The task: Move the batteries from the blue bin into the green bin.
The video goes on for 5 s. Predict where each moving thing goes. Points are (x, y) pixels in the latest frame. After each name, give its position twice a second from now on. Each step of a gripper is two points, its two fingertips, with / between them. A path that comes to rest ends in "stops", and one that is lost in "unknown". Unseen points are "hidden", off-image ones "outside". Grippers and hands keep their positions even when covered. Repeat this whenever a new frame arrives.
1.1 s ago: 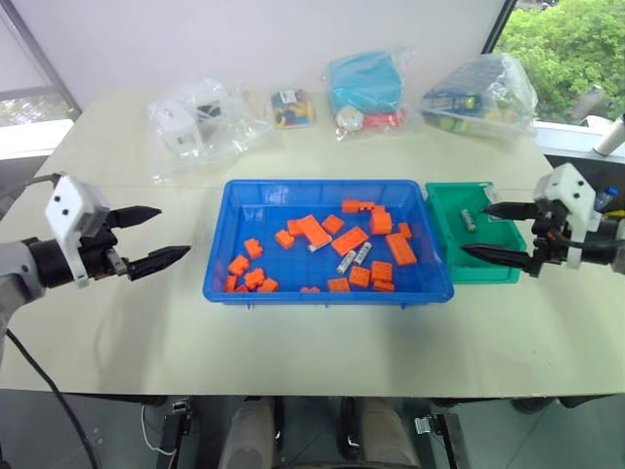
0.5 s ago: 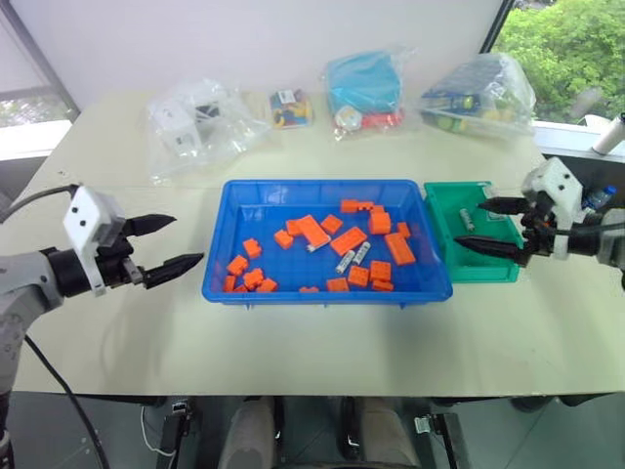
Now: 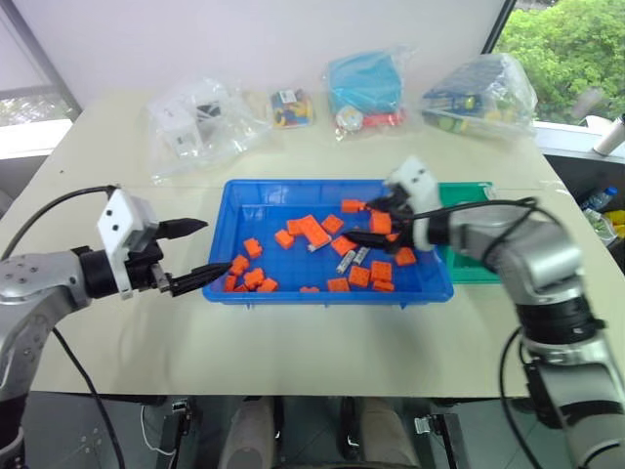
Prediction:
grey battery: (319, 243) (315, 244) (311, 244) hidden (312, 244) (314, 245) (314, 237) (340, 199) (468, 199) hidden hidden
grey battery: (346, 262) (342, 262) (338, 262) (338, 262) (337, 262) hidden (346, 269) (348, 274) stops
long orange block: (313, 231) (310, 229) (290, 229) (243, 236) stops
square orange block: (332, 225) hidden hidden hidden (313, 226) stops
left gripper: (209, 224)/(233, 265) (217, 222)/(241, 263) (224, 221)/(248, 261) (232, 219)/(256, 259) (235, 218)/(259, 258) (236, 216)/(260, 256) (238, 214)/(262, 254) (247, 208)/(271, 249) (257, 204)/(278, 244) stops
right gripper: (365, 203)/(342, 234) (328, 215)/(314, 237) (292, 222)/(287, 236) (277, 219)/(268, 244) (309, 220)/(306, 259) (307, 240)/(308, 269) (304, 240)/(304, 249) (335, 193)/(331, 201) (468, 191)/(459, 198) (421, 212)/(417, 230) (375, 232)/(375, 261)

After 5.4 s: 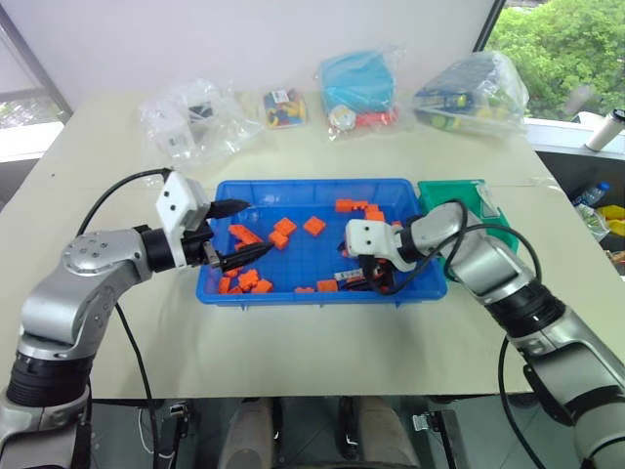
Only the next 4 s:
grey battery: (349, 275) (348, 271) (379, 253) (465, 232) (461, 232) hidden hidden (461, 232) (468, 234)
grey battery: hidden hidden hidden (371, 256) (371, 256) (373, 256) (405, 242) (469, 221) (468, 260)
square orange block: (358, 285) (376, 286) (383, 287) stops
small orange block: (384, 287) (398, 286) (404, 286) (407, 286) stops
left gripper: (250, 204)/(274, 244) (250, 201)/(274, 241) (252, 199)/(276, 238) (256, 197)/(279, 235) (256, 200)/(279, 239) (252, 202)/(276, 242) (257, 207)/(280, 248) (270, 214)/(288, 258) (270, 211)/(284, 256)
right gripper: (338, 248)/(341, 286) (340, 259)/(337, 278) (378, 235)/(365, 252) (475, 180)/(443, 211) (406, 202)/(384, 238) (376, 243)/(359, 271) (410, 229)/(393, 252) (479, 192)/(457, 217) (478, 184)/(451, 224)

